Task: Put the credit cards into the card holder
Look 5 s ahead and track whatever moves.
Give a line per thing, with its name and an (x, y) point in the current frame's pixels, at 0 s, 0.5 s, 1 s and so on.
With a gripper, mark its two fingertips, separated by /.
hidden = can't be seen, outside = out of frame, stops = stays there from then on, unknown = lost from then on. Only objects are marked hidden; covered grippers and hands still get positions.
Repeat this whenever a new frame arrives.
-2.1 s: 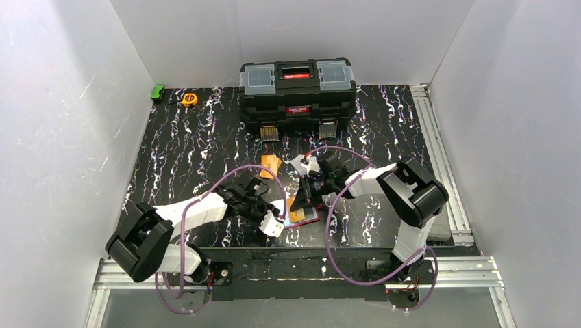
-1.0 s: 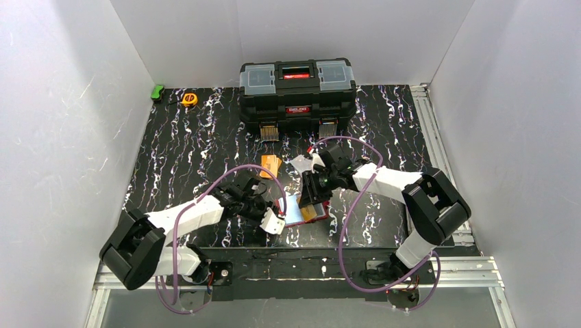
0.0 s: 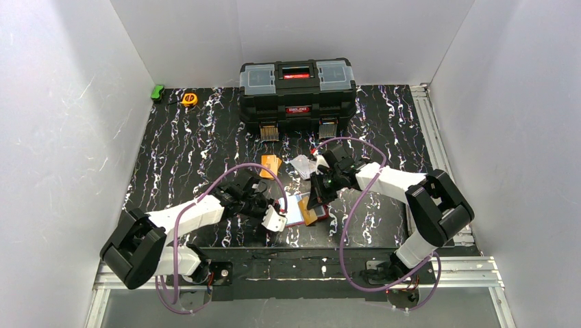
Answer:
orange credit card: (308, 212) (310, 206) (310, 205) (313, 195) (312, 189) (313, 190) (315, 196) (315, 198) (314, 199) (311, 199) (309, 205)
left gripper: (282, 210)/(280, 216) (284, 213)/(281, 217) (284, 213)/(281, 217) (285, 210)/(282, 215) (286, 202)/(283, 208) (286, 194)/(283, 199) (288, 192)/(284, 196) (288, 195)/(284, 200) (288, 204)/(284, 209) (290, 211)/(285, 216) (290, 212)/(285, 217)
right gripper: (308, 207)/(311, 208) (311, 203)/(314, 204) (311, 202)/(314, 204) (314, 192)/(316, 195) (313, 187)/(315, 189) (314, 188)/(317, 190) (316, 193)/(318, 196) (316, 195)/(318, 198) (315, 196)/(317, 199) (312, 196)/(315, 199) (310, 202)/(313, 205)

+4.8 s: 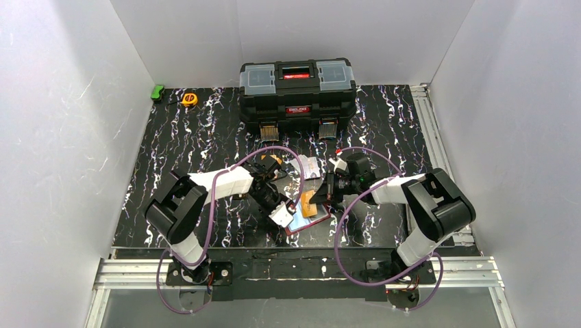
red card holder: (305, 214) (306, 212) (308, 211) (308, 211) (308, 211) (308, 212) (309, 213) (311, 215) (315, 218) stops
orange credit card: (309, 204) (309, 207) (310, 209) (310, 210) (310, 210) (306, 211) (305, 213) (308, 215) (311, 217) stops
right gripper: (310, 201)/(312, 204) (310, 204)/(313, 207) (310, 206)/(313, 209) (310, 207)/(313, 209) (310, 207)/(313, 209) (307, 207)/(310, 209) (304, 210)/(309, 210) (302, 212)/(313, 210) (303, 215)/(316, 211) (303, 216)/(317, 212) (305, 217)/(321, 213)

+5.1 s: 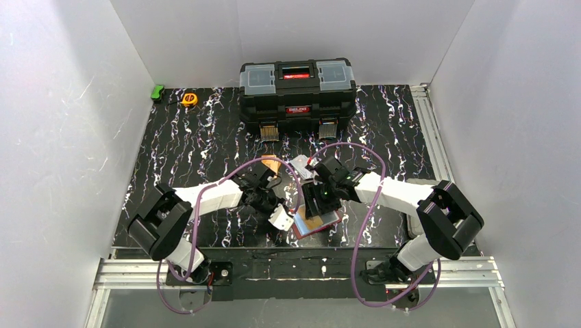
orange credit card: (311, 217) (311, 218) (311, 218) (311, 218) (309, 217) (307, 217) (303, 217) (299, 216) stops
left gripper: (290, 214)/(286, 218) (291, 215)/(287, 219) (291, 219)/(287, 224) (292, 222)/(288, 227) (293, 224)/(289, 228) (293, 223)/(289, 228) (290, 219)/(286, 224) (288, 218)/(284, 223) (283, 194)/(281, 200) (282, 169)/(275, 179) (293, 157)/(280, 167)
right gripper: (306, 217)/(322, 214) (303, 219)/(321, 215) (304, 219)/(321, 214) (306, 219)/(324, 214) (304, 222)/(322, 216) (301, 224)/(319, 219) (299, 226)/(316, 220) (294, 225)/(312, 218) (316, 187)/(331, 190) (329, 162)/(338, 174) (318, 164)/(327, 175)

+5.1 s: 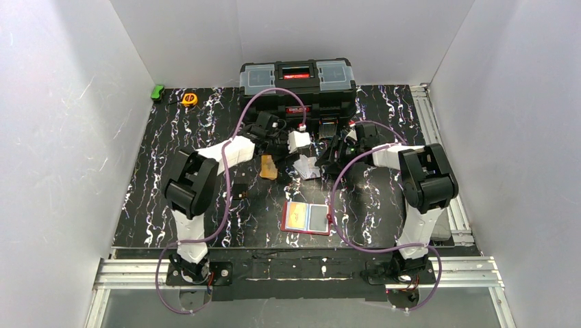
left gripper: (296, 156)/(283, 165) (300, 155)/(289, 163) (304, 160)/(295, 167) (305, 161)/(295, 167) (304, 163)/(293, 170) (306, 166)/(295, 171) stops
right gripper: (316, 164)/(326, 174) (314, 168)/(323, 176) (315, 174)/(322, 179) (317, 179)/(323, 182) (320, 180)/(325, 183) (320, 184)/(325, 188) (318, 185)/(324, 190) (316, 180)/(323, 188) (313, 178)/(320, 187) (311, 178)/(317, 184) (313, 178)/(317, 181)

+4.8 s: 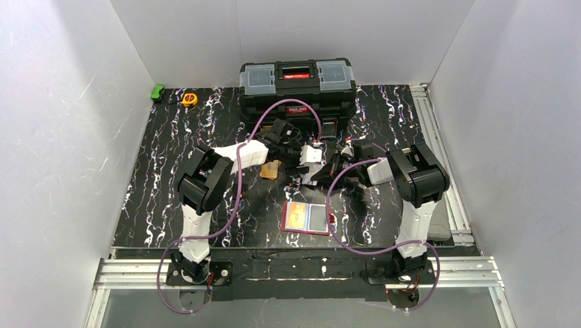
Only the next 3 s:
silver credit card: (312, 175) (316, 173) (315, 195) (318, 213) stops
left gripper: (309, 169)/(299, 173) (307, 171)/(296, 175) (286, 179)/(266, 185) (280, 198)/(263, 204) (283, 207)/(270, 212) (287, 214)/(277, 217) (289, 216)/(279, 218)
right gripper: (311, 178)/(316, 182) (315, 177)/(319, 180) (314, 199)/(318, 201) (320, 213)/(323, 215) stops

